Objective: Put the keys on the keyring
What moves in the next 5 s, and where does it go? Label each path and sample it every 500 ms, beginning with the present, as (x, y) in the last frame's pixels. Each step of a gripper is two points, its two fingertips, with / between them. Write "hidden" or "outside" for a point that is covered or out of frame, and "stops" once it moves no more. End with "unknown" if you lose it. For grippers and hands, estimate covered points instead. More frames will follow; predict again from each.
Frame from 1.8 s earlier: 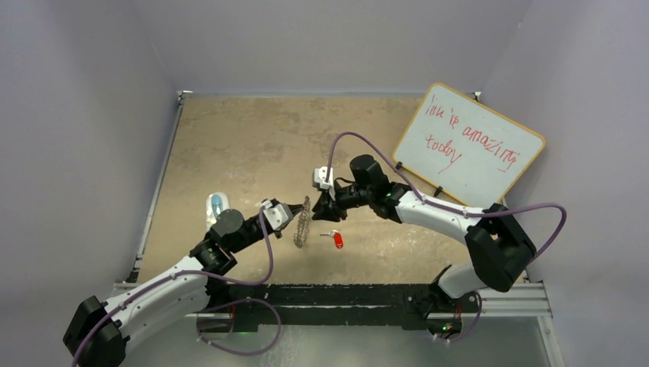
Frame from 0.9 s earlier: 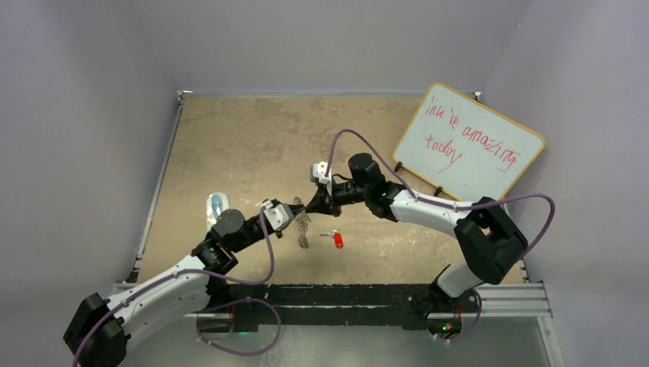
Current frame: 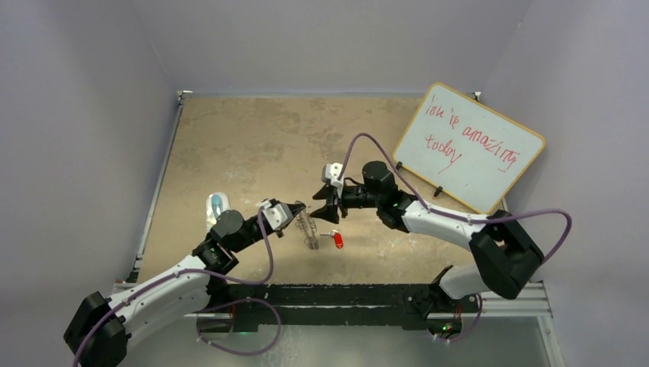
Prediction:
large metal keyring disc: (308, 226) (336, 221) stops
robot's left gripper: (305, 204)/(306, 205) (308, 197)/(311, 201) (285, 185)/(311, 193) (294, 208)/(314, 206) (304, 198)/(317, 195) (318, 199)/(326, 198) (319, 200)/(328, 200) (322, 203)/(323, 203) (319, 194)/(320, 194) (315, 194)/(328, 196) (302, 217)/(313, 215)
robot's right gripper: (310, 214)/(312, 197) (332, 197)/(352, 175) (346, 194)/(369, 186) (340, 204)/(355, 201) (337, 205)/(347, 202) (337, 205)/(348, 203) (338, 206)/(348, 203) (338, 206)/(348, 203) (338, 207)/(346, 204) (338, 205)/(348, 202) (341, 204)/(351, 201)

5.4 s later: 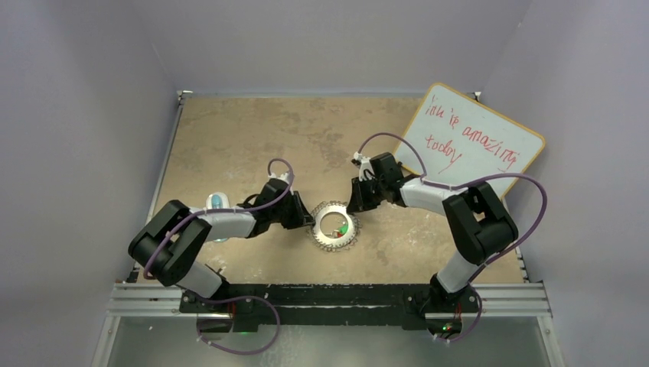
large metal keyring disc: (334, 225) (326, 220) (311, 219) (307, 218) (310, 227) (305, 241) (306, 242) (308, 236) (306, 223) stops
key with green tag: (343, 229) (332, 223) (317, 227) (312, 227) (332, 221) (334, 232) (337, 232) (337, 235) (333, 242) (326, 248) (324, 249)
robot's left gripper: (312, 222)/(315, 221) (311, 215)/(312, 214) (307, 205)/(308, 205) (299, 199)/(300, 199) (307, 179)/(313, 179) (295, 183)/(307, 183) (275, 225)/(291, 221) (295, 223)/(298, 222) (294, 195)/(300, 195) (276, 187)/(291, 187) (285, 196)/(298, 197)
robot's right gripper: (346, 211)/(348, 211) (333, 193)/(333, 193) (302, 210)/(302, 210) (300, 209)/(302, 208) (318, 211)/(325, 210) (318, 229)/(324, 228) (324, 218)/(333, 215) (330, 226)/(331, 226) (338, 222)/(348, 219) (341, 194)/(351, 187) (333, 197)/(339, 187)

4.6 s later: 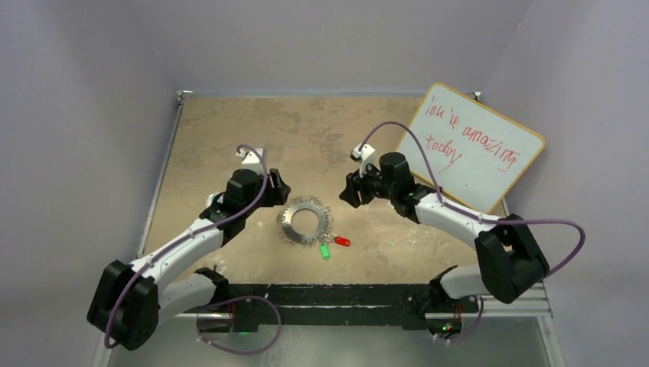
robot's left gripper: (274, 188)/(289, 188) (291, 195)/(303, 198) (311, 198)/(319, 205) (329, 198)/(335, 205) (333, 199)/(337, 203) (330, 203)/(333, 206) (327, 204)/(328, 206) (323, 203)/(327, 207) (324, 207)/(326, 209) (322, 206)/(323, 207) (317, 206)/(318, 207)
robot's right gripper: (340, 195)/(349, 187) (332, 196)/(338, 186) (333, 199)/(338, 192) (333, 198)/(340, 194) (346, 199)/(352, 198) (347, 200)/(353, 199) (347, 202)/(353, 201) (346, 203)/(352, 203) (345, 203)/(352, 202) (345, 203)/(352, 202) (346, 181)/(353, 176)

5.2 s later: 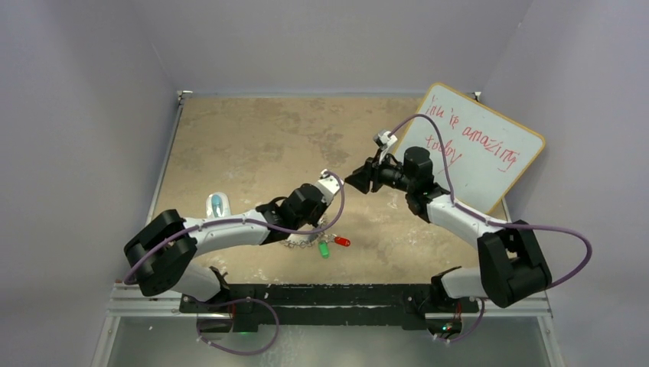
robot's left gripper: (319, 204)/(323, 207) (330, 202)/(334, 206) (325, 206)/(329, 210) (319, 190)/(328, 196) (285, 178)/(300, 180) (287, 177)/(301, 179) (290, 179)/(304, 181) stops
robot's right gripper: (346, 178)/(353, 172) (350, 185)/(358, 180) (351, 188)/(359, 184) (345, 190)/(354, 188) (329, 201)/(334, 202) (319, 209)/(323, 211) (316, 205)/(320, 208) (316, 201)/(321, 202) (317, 202)/(322, 203) stops

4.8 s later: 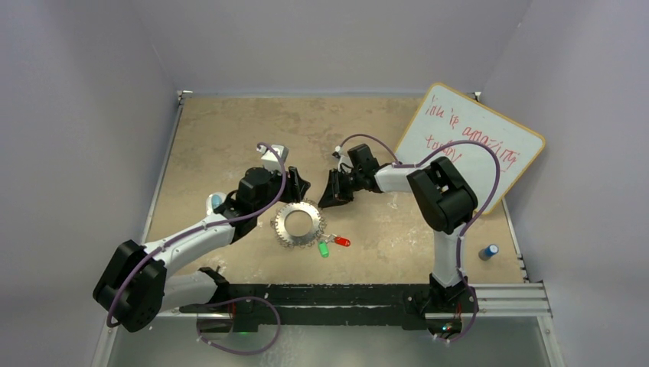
robot's right gripper: (319, 206)/(322, 206) (320, 206)/(321, 206) (324, 205)/(324, 205) (324, 185)/(325, 184) (318, 204)/(322, 203) (313, 211)/(319, 210) (318, 215)/(324, 215) (322, 208)/(328, 209) (324, 203)/(327, 204) (323, 198)/(328, 198) (317, 196)/(325, 196)

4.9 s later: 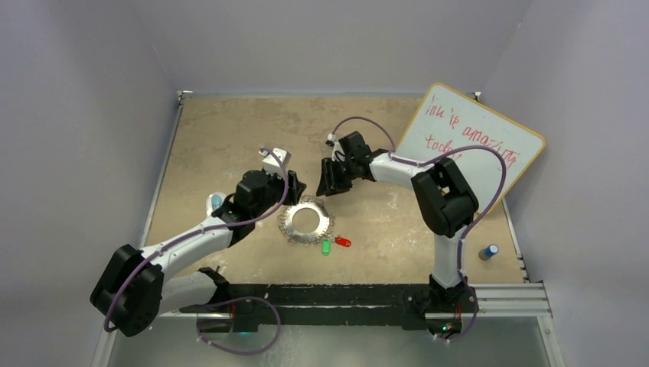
large metal keyring disc: (306, 220) (305, 221) (304, 221) (302, 220) (302, 220) (303, 218) (311, 190) (317, 183) (311, 212) (315, 210) (311, 190)
key with green tag: (327, 246) (327, 246) (327, 246) (322, 244) (321, 243) (321, 244) hidden hidden (320, 216) (291, 216) hidden
robot's left gripper: (293, 180)/(304, 184) (294, 180)/(306, 184) (294, 180)/(306, 184) (294, 180)/(306, 184) (294, 180)/(306, 184) (294, 180)/(306, 184) (290, 177)/(302, 182) (287, 165)/(298, 173) (303, 186)/(308, 194) stops
robot's right gripper: (318, 195)/(325, 194) (317, 200)/(322, 200) (318, 201)/(319, 200) (309, 198)/(312, 197) (310, 200)/(316, 199) (318, 202)/(318, 201) (315, 181)/(315, 181) (313, 165)/(313, 165) (311, 183)/(311, 183) stops

